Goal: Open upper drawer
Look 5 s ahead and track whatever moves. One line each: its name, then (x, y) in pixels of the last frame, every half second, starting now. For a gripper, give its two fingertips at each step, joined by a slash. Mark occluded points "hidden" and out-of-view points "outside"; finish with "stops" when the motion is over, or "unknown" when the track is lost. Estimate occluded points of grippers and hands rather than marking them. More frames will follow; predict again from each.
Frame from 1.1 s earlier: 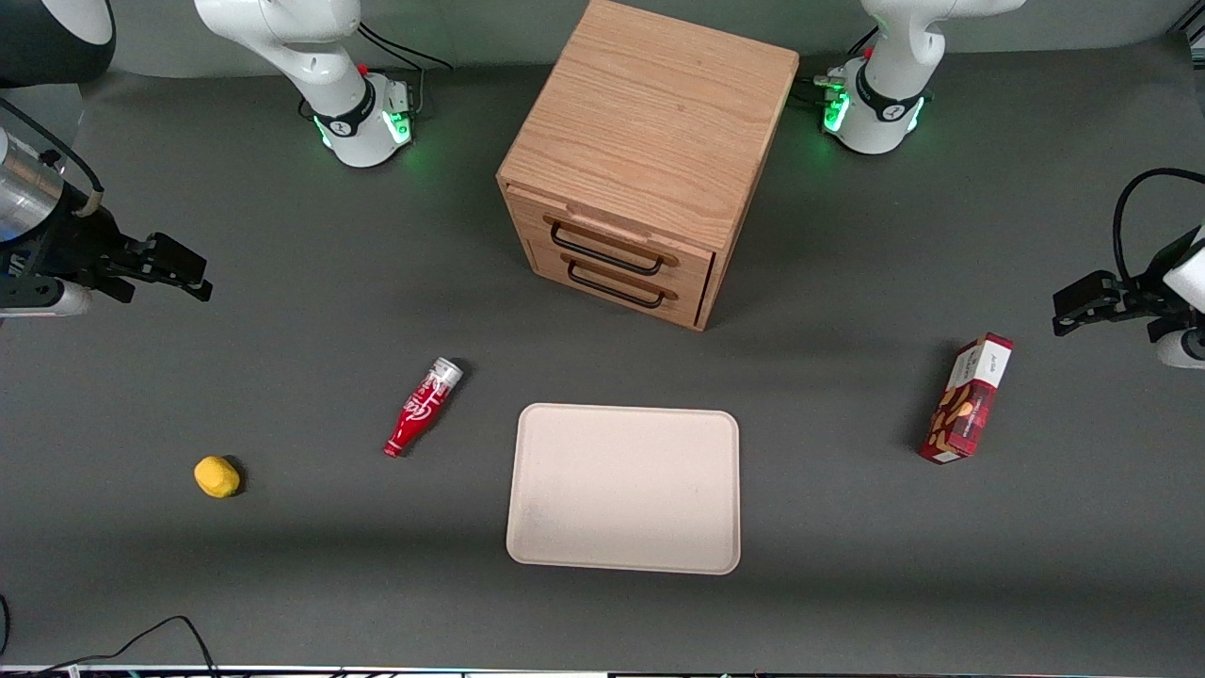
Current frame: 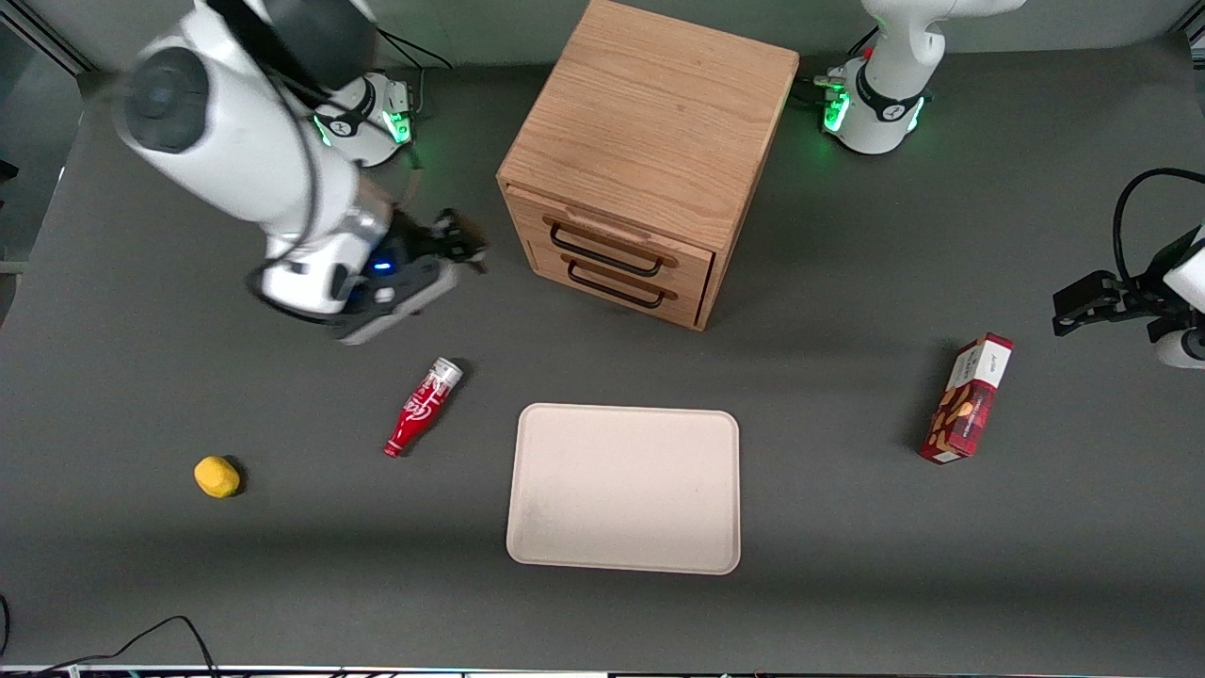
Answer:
upper wooden drawer: (636, 173) (636, 173) (636, 173) (630, 190) (622, 208) (610, 238) (591, 283) (583, 302) stops
gripper: (416, 308)/(477, 271) (556, 320)/(597, 267) (584, 305)/(612, 250) (576, 304)/(599, 250) (564, 327)/(585, 273) (539, 382)/(566, 328) (500, 429)/(535, 376) (483, 449)/(520, 395) (490, 447)/(528, 394) (498, 448)/(541, 394) (352, 417)/(409, 369)

